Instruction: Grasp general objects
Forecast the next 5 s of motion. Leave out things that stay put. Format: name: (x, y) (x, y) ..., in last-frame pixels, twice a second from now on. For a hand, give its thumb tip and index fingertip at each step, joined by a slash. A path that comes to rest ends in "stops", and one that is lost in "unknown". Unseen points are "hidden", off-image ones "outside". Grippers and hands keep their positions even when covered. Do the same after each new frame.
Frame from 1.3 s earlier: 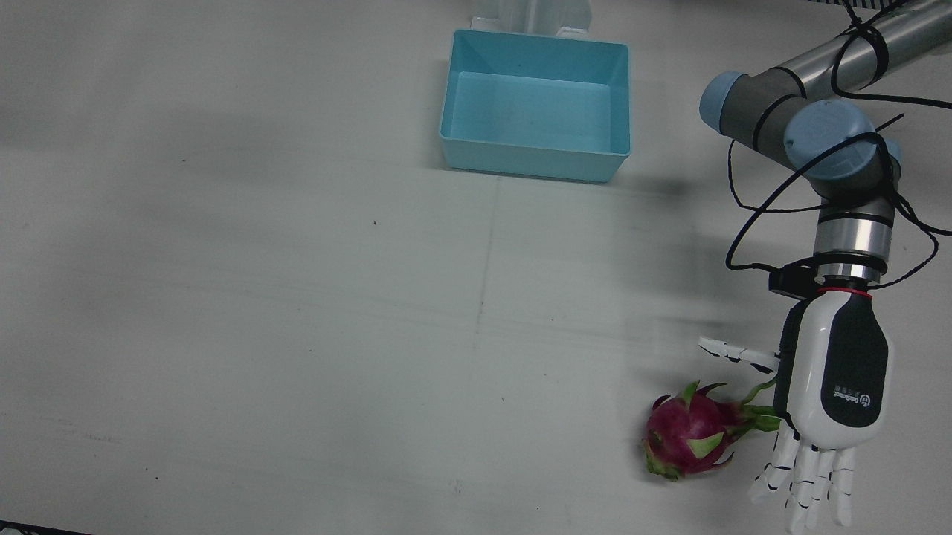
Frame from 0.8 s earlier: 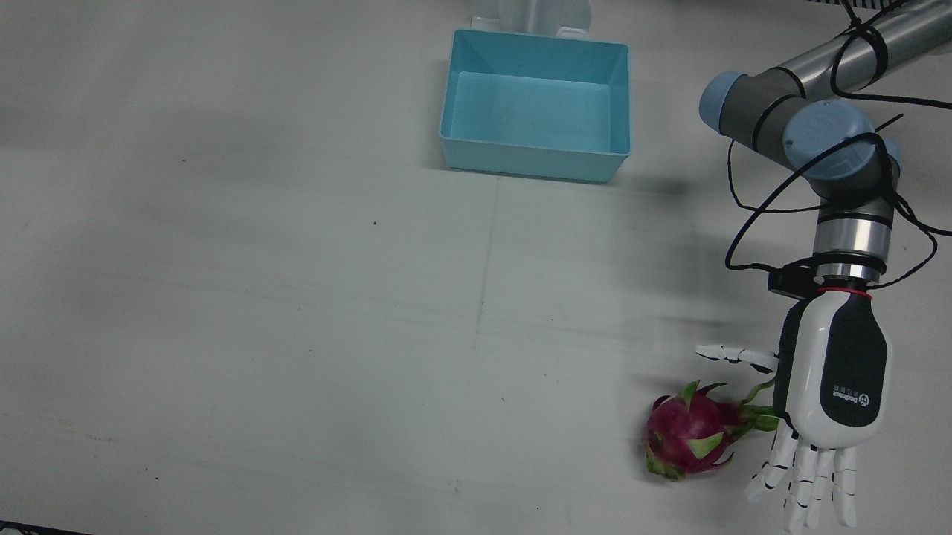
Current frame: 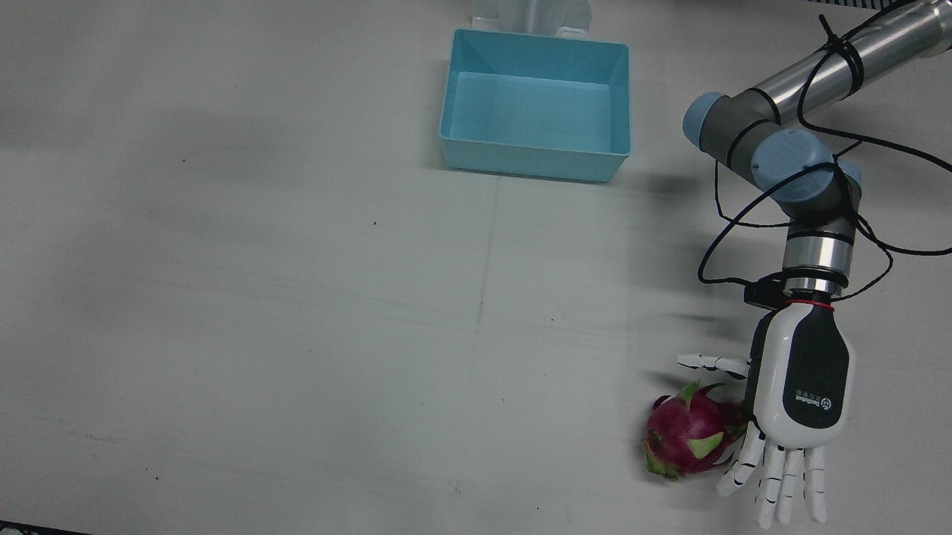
white robot hand: (678, 358)/(721, 493) (675, 365)/(717, 498) (673, 371)/(713, 501) (676, 377)/(707, 490) (682, 384)/(701, 467) (683, 389)/(709, 459) (683, 393)/(717, 452) (675, 391)/(703, 436) (669, 382)/(692, 442) (664, 365)/(689, 474) (661, 353)/(689, 501)

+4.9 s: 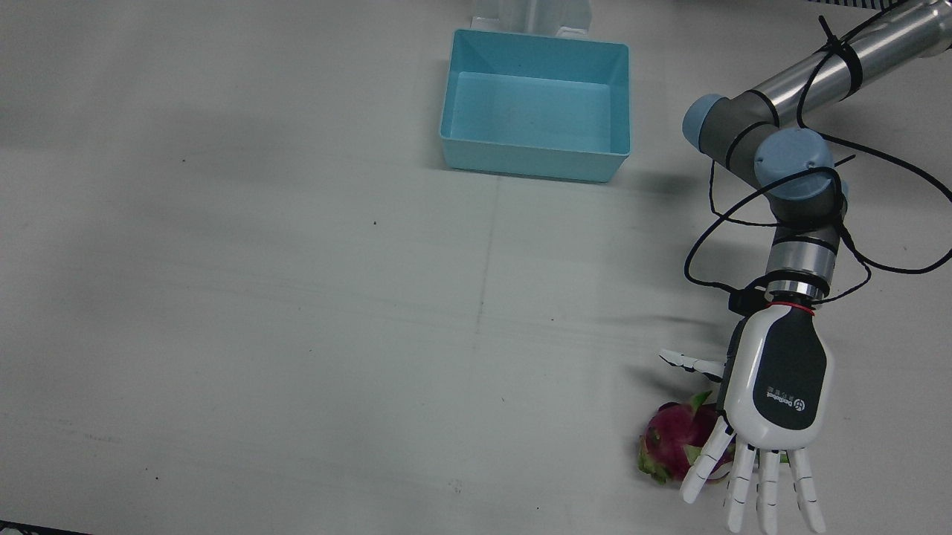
pink dragon fruit: (692, 440) (692, 440) (692, 440) (692, 440) (693, 434) (694, 428) (689, 403) (679, 360) (669, 317) (648, 256) (622, 185)
white robot hand: (660, 352)/(687, 499) (665, 357)/(695, 505) (670, 362)/(702, 510) (675, 367)/(709, 515) (667, 369)/(701, 497) (659, 372)/(693, 477) (651, 354)/(682, 446) (644, 316)/(669, 403) (638, 278)/(656, 361) (621, 218)/(627, 294) (598, 147)/(589, 214)

